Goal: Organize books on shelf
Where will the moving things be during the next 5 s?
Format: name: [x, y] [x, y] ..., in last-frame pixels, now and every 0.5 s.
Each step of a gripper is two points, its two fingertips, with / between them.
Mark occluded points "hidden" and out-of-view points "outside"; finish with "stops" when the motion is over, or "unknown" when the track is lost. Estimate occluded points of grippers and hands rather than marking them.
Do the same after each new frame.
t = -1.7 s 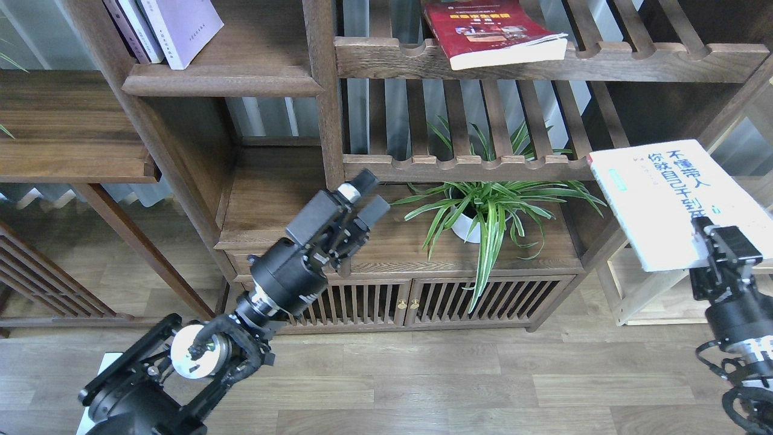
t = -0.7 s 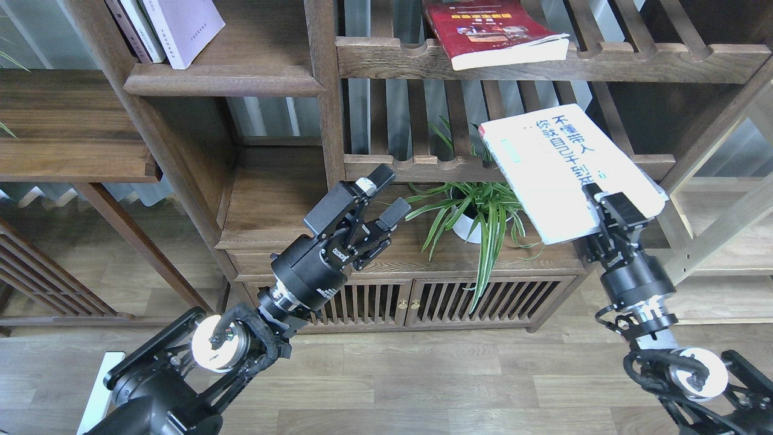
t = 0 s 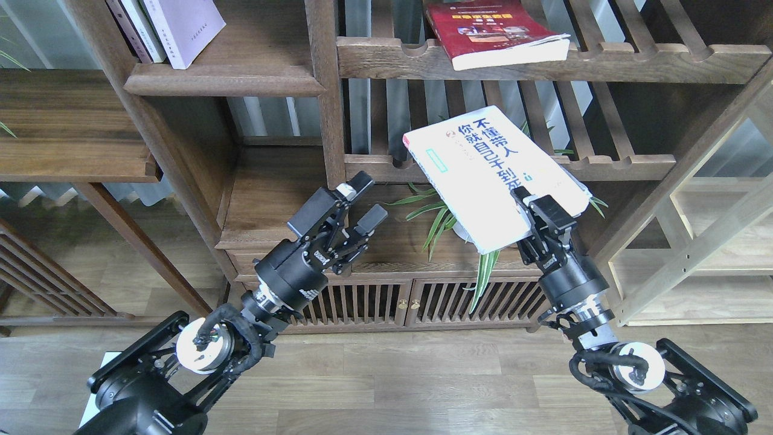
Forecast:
white book with blue Chinese title: [495, 178] [469, 178] [441, 179] [421, 180] [408, 186] [402, 193] [400, 191] [396, 184] stops
robot's left gripper: [365, 177]/[409, 219] [354, 177]/[398, 214] [365, 170]/[407, 205] [372, 173]/[412, 210] [369, 165]/[409, 202] [376, 172]/[413, 210] [385, 176]/[410, 200] [390, 177]/[397, 183] [389, 174]/[400, 184] [395, 186]/[396, 187] [394, 186]/[394, 186]
robot's right gripper: [511, 195]/[509, 196] [483, 194]/[481, 195] [456, 197]/[454, 198] [445, 195]/[443, 196] [432, 199]/[430, 200] [420, 208]/[418, 210] [418, 208]/[415, 210] [409, 208]/[407, 210] [409, 208]/[407, 209] [409, 208]/[406, 210] [424, 200]/[403, 213]

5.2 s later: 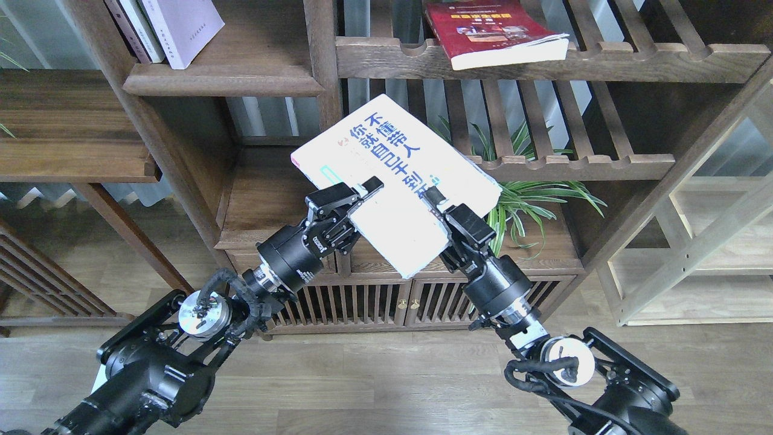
white book with blue Chinese title: [396, 185] [392, 190] [373, 205] [304, 235] [187, 164] [156, 99] [150, 43] [157, 12] [151, 10] [175, 16] [191, 9]
robot's left gripper: [394, 188]/[394, 189] [394, 193]/[394, 193] [370, 214]/[370, 214] [312, 243]/[312, 243] [200, 180]/[200, 180] [86, 74]/[86, 74] outside outside outside outside outside
robot's right gripper: [436, 195]/[407, 213] [462, 176]/[421, 200] [518, 166]/[474, 184] [543, 168]/[498, 183] [557, 153]/[512, 173] [554, 139]/[508, 160] [544, 142]/[500, 164] [549, 135]/[504, 157] [552, 135]/[507, 156] [561, 133]/[515, 155] [567, 133]/[522, 156]

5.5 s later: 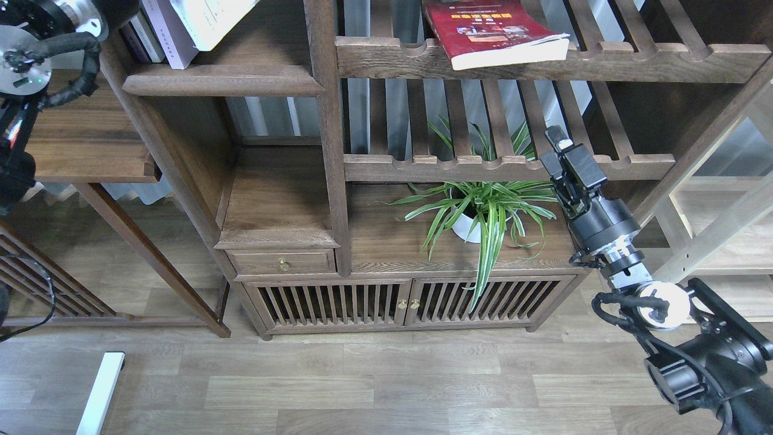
white book with blue Chinese title: [205, 2] [198, 2] [204, 4] [207, 10] [206, 17] stops
robot's right gripper: [570, 135]/[525, 157] [569, 133]/[524, 156] [572, 133]/[526, 156] [572, 134]/[526, 156] [570, 139]/[525, 161] [569, 140]/[523, 162] [565, 141]/[521, 163] [562, 140]/[517, 164] [562, 140]/[518, 163] [603, 118]/[558, 128] [586, 106]/[537, 118]

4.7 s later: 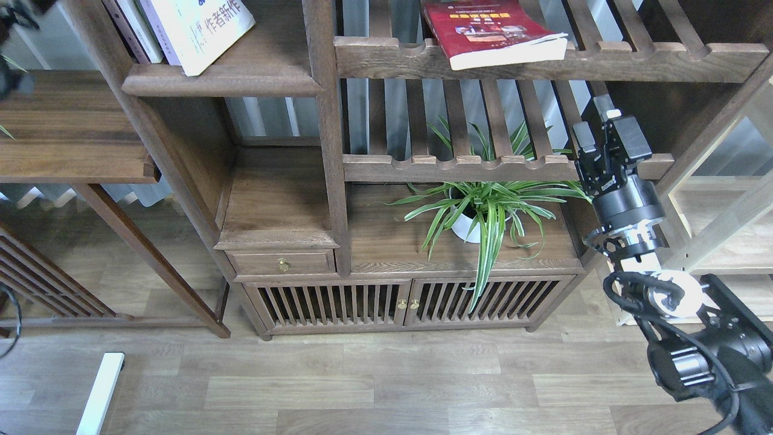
red book: [492, 27] [492, 27] [492, 27] [492, 26] [491, 23] [491, 24] [490, 24] [490, 24] [495, 20] [518, 10] [556, 5]
robot's left gripper: outside outside/[219, 12] [231, 86]/[284, 113] [303, 140]/[348, 174] [303, 137]/[349, 172] [298, 133]/[344, 167] [299, 134]/[345, 168] [294, 131]/[341, 165] stops
robot's right gripper: [606, 111]/[560, 122] [578, 100]/[529, 113] [552, 90]/[505, 102] [526, 74]/[479, 87] [520, 42]/[471, 56] [516, 49]/[470, 63] [505, 40]/[460, 54] [502, 41]/[461, 53] [495, 39]/[490, 40] [502, 30]/[499, 30] [526, 23]/[524, 23]

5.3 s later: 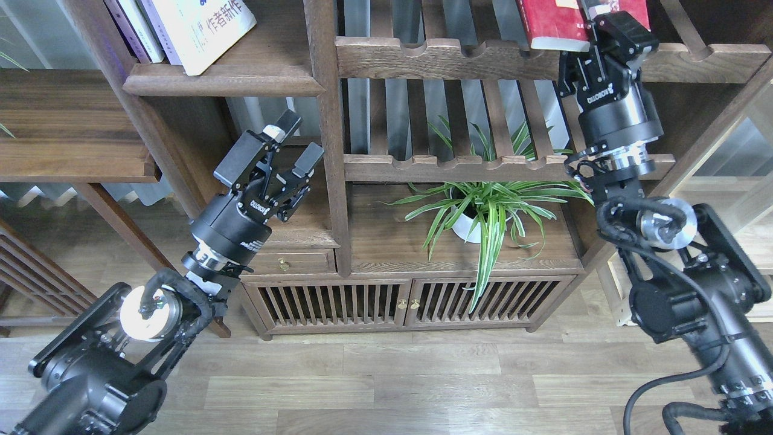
red book: [580, 2] [505, 29] [425, 69] [415, 84] [422, 92] [414, 89] [402, 91] [387, 92] [380, 99] stops
robot's left gripper: [297, 119]/[345, 154] [311, 99]/[360, 136] [344, 71]/[394, 112] [348, 54]/[396, 99] [316, 81]/[357, 129] [338, 90]/[375, 134] [353, 77]/[389, 123] [367, 75]/[402, 120] [373, 81]/[393, 107] [385, 87]/[388, 90] [384, 90]/[384, 90]
robot's right gripper: [564, 8]/[562, 8] [487, 52]/[486, 53] [417, 98]/[417, 98] [418, 130]/[417, 131] [426, 123]/[425, 124] [420, 119]/[419, 120] [407, 122]/[406, 123] [394, 124]/[393, 125] [388, 130]/[386, 131] [388, 128]/[386, 130] [421, 113]/[390, 132]

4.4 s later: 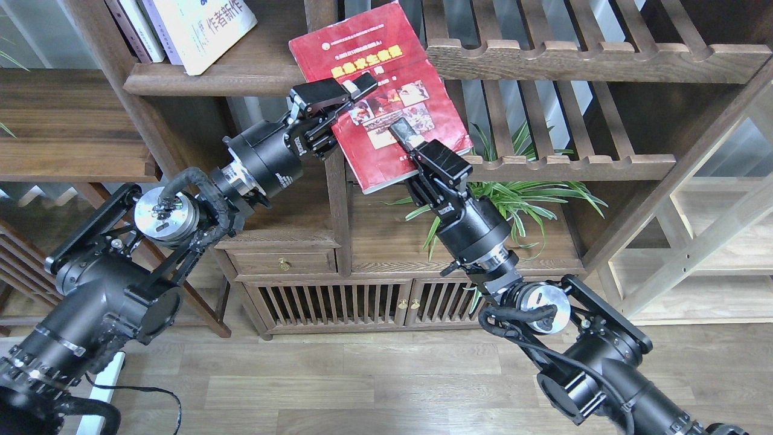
red book: [380, 97] [379, 97] [378, 97] [316, 135] [188, 97] [142, 51] [181, 34] [186, 29] [172, 15] [184, 16] [204, 13]
robot's left gripper: [384, 87]/[389, 92] [384, 90]/[385, 90] [382, 92]/[383, 93] [316, 135]/[316, 135] [200, 96]/[200, 96] [141, 31]/[141, 31] [190, 10]/[190, 10] [200, 9]/[200, 9] outside outside outside
robot's right gripper: [388, 128]/[386, 130] [416, 116]/[388, 134] [453, 99]/[411, 123] [521, 109]/[477, 129] [539, 111]/[495, 131] [539, 126]/[496, 147] [531, 130]/[489, 153] [527, 133]/[485, 156] [523, 135]/[482, 159] [521, 127]/[480, 152] [529, 122]/[487, 146]

